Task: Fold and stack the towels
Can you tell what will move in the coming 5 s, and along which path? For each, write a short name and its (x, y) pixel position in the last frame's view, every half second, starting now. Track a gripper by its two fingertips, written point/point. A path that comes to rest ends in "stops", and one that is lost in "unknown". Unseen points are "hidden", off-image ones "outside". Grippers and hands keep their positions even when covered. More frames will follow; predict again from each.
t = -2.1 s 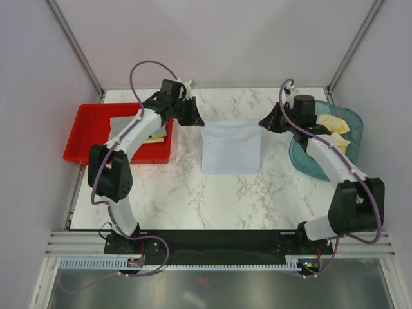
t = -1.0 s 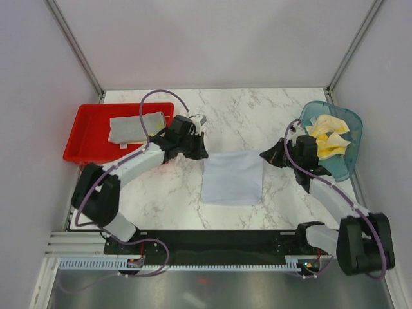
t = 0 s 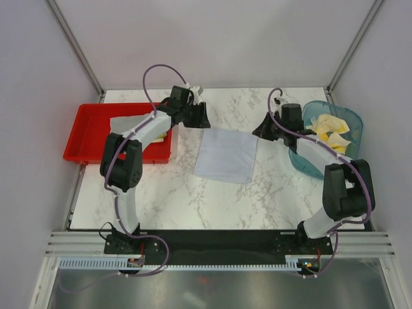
robot's left gripper: (201, 127)/(210, 127) (203, 148)/(211, 148) (199, 150)/(207, 150) (195, 155)/(203, 155) (194, 156)/(203, 155) (194, 141)/(207, 141) (192, 127)/(202, 130) (191, 132)/(199, 135) (192, 136)/(197, 138) (196, 134)/(196, 134) (195, 132)/(195, 132)
robot's right gripper: (253, 133)/(253, 133) (247, 180)/(247, 180) (248, 178)/(248, 178) (245, 178)/(245, 178) (248, 184)/(248, 184) (243, 159)/(247, 159) (237, 137)/(246, 136) (240, 133)/(246, 132) (240, 133)/(242, 133) (242, 132)/(242, 132) (245, 129)/(245, 129)

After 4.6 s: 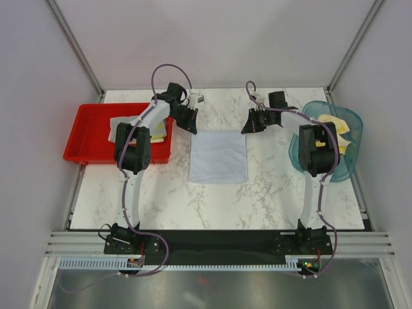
pale blue towel: (219, 157) (219, 156) (219, 159) (220, 163) (220, 166) (220, 169) (220, 173) (220, 174) (220, 175) stops
robot's left gripper: (196, 133)/(196, 133) (195, 132)/(195, 132) (194, 138)/(194, 138) (196, 147)/(196, 147) (194, 153)/(194, 153) (194, 162)/(194, 162) (194, 171)/(194, 171) (192, 172)/(192, 172) (186, 170)/(193, 174) (192, 183)/(198, 185) (198, 175)/(207, 176)
robot's right gripper: (243, 132)/(243, 132) (245, 129)/(245, 129) (245, 138)/(245, 138) (248, 145)/(248, 145) (247, 158)/(247, 158) (247, 164)/(247, 164) (248, 179)/(248, 179) (246, 182)/(246, 182) (246, 176)/(250, 176) (244, 183)/(246, 183) (245, 178)/(249, 179)

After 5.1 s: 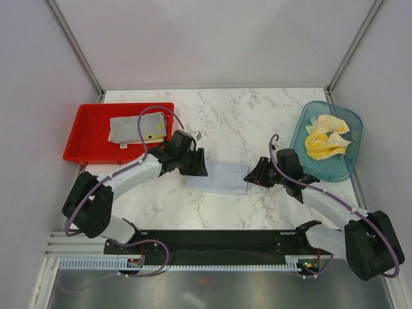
pale blue towel: (218, 178) (219, 178) (220, 178) (220, 178) (223, 179) (214, 158) (188, 135) (167, 119) (155, 120) (142, 122) (139, 122)
robot's left gripper: (198, 174)/(207, 174) (195, 187)/(204, 186) (187, 168)/(201, 167) (187, 177)/(201, 176) (201, 177)/(201, 177) (198, 143)/(198, 143) (167, 123)/(167, 123) (147, 113)/(147, 113) (130, 112)/(130, 112) (119, 124)/(126, 122) (103, 118)/(116, 114)
robot's right gripper: (244, 179)/(247, 180) (241, 192)/(243, 193) (243, 180)/(248, 181) (243, 170)/(251, 170) (244, 172)/(253, 171) (246, 171)/(255, 170) (247, 165)/(257, 163) stops

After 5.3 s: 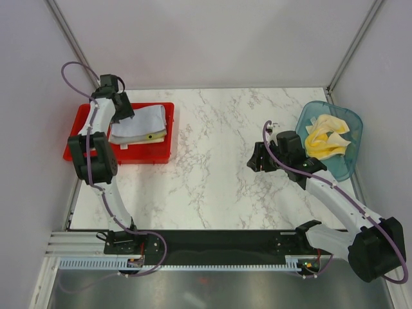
yellow chick towel: (327, 137) (327, 137) (327, 137) (327, 137) (291, 151) (245, 168) (226, 176) stops
robot's left gripper: (119, 122)/(131, 118) (119, 138)/(130, 133) (123, 128)/(136, 122) (184, 132)/(204, 132) (184, 135)/(202, 136) (177, 129)/(196, 131) (176, 147)/(194, 148) (185, 167)/(201, 169) (215, 135)/(228, 137) (226, 135)/(238, 140) (231, 135)/(239, 138)
robot's right gripper: (248, 164)/(258, 162) (248, 147)/(259, 147) (281, 117)/(294, 122) (317, 133)/(330, 143) (326, 111)/(326, 111) (246, 121)/(246, 121) (235, 151)/(243, 152) (250, 161)/(258, 163) (258, 167)/(265, 174) (259, 175)/(266, 182) (260, 174)/(266, 181)

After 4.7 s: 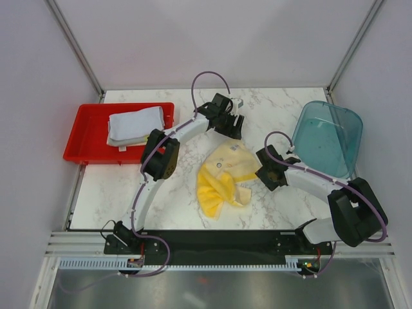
yellow chick towel: (226, 176) (226, 176) (225, 175) (224, 173) (227, 157) (235, 153) (233, 153) (225, 148) (226, 139) (226, 138) (226, 144)
robot's left gripper: (229, 134)/(240, 139) (234, 136)/(238, 138) (229, 143)/(229, 143) (215, 138)/(215, 138) (203, 105)/(203, 105) (195, 124)/(195, 124) (205, 98)/(205, 98) (198, 94)/(198, 94) (203, 91)/(203, 91) (206, 81)/(206, 81) (205, 100)/(205, 100)
robot's right gripper: (260, 177)/(267, 184) (260, 173)/(265, 179) (262, 172)/(262, 172) (253, 154)/(253, 154) (263, 115)/(263, 115) (279, 125)/(279, 125) (263, 90)/(263, 90) (252, 101)/(252, 101) (252, 87)/(252, 87) (256, 84)/(256, 84) (255, 99)/(255, 99)

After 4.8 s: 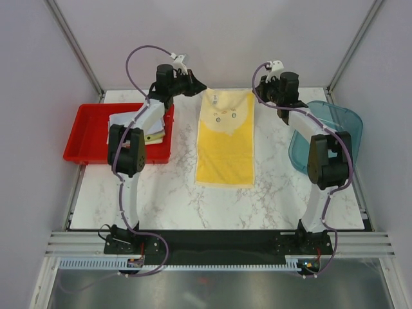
yellow chick towel: (225, 139) (226, 152) (226, 158) (226, 162) (227, 167) (227, 168) (228, 171) stops
robot's left gripper: (206, 87)/(206, 87) (201, 119)/(201, 119) (201, 144)/(201, 144) (199, 163)/(199, 163) (200, 174)/(200, 174) (200, 166)/(200, 166) (197, 181)/(198, 181) (192, 180)/(198, 181) (202, 185)/(206, 186) (205, 178)/(210, 179) (209, 195)/(212, 195)
robot's right gripper: (254, 90)/(254, 90) (257, 117)/(257, 117) (254, 150)/(254, 150) (255, 164)/(255, 164) (256, 177)/(256, 177) (256, 167)/(256, 167) (258, 186)/(258, 186) (258, 183)/(262, 184) (254, 189)/(255, 189) (250, 179)/(250, 179) (236, 193)/(236, 193)

